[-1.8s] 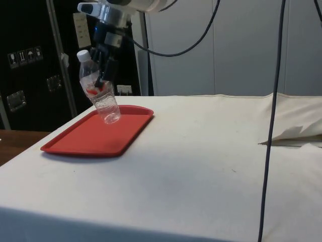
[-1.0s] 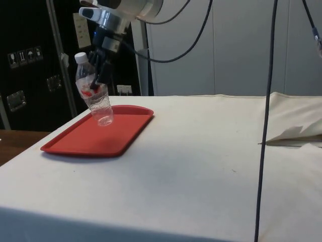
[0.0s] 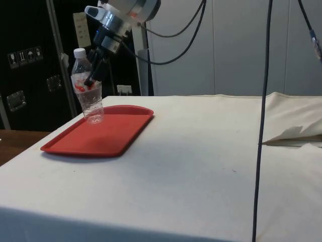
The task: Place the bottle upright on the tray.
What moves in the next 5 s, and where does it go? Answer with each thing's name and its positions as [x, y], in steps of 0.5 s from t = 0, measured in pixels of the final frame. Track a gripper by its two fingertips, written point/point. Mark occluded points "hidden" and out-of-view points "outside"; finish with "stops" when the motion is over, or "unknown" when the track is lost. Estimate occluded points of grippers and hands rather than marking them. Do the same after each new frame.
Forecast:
clear plastic water bottle: [88, 88] [87, 88] [87, 91] [86, 91] [85, 93] [88, 95] [91, 98] [94, 100] stops
black two-finger gripper: [88, 85]/[84, 80] [87, 84]/[82, 80] [87, 88]/[82, 83] [86, 88]/[82, 83] [85, 90]/[81, 85] [88, 92]/[84, 87] [91, 94]/[87, 88] [94, 96]/[90, 90] stops

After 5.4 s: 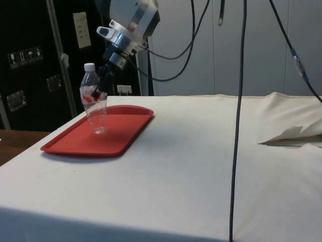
black two-finger gripper: [94, 97]/[90, 91] [93, 97]/[89, 92] [92, 97]/[88, 92] [92, 97]/[88, 92] [92, 97]/[88, 92] [93, 99]/[86, 89] [93, 96]/[85, 86] [92, 94]/[85, 84] [92, 91]/[84, 81] [91, 86]/[83, 77] [90, 81]/[82, 73]

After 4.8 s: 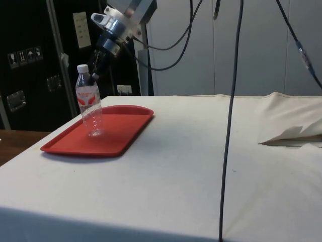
black two-finger gripper: [91, 84]/[82, 75] [90, 78]/[81, 70] [89, 73]/[80, 65] [88, 68]/[79, 61] [87, 62]/[77, 56] [86, 58]/[76, 52] [85, 56]/[75, 50] [85, 55]/[74, 49] stops

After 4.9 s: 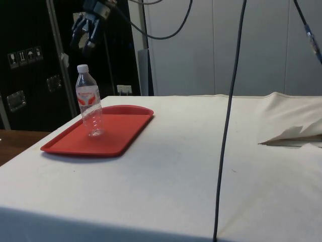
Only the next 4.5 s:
black two-finger gripper: [86, 55]/[72, 48] [87, 55]/[71, 48] [88, 56]/[71, 49] [89, 56]/[72, 49] [91, 56]/[72, 50] [93, 57]/[74, 51] [96, 58]/[75, 51] [99, 58]/[76, 53] [103, 58]/[79, 53] [106, 56]/[80, 52]

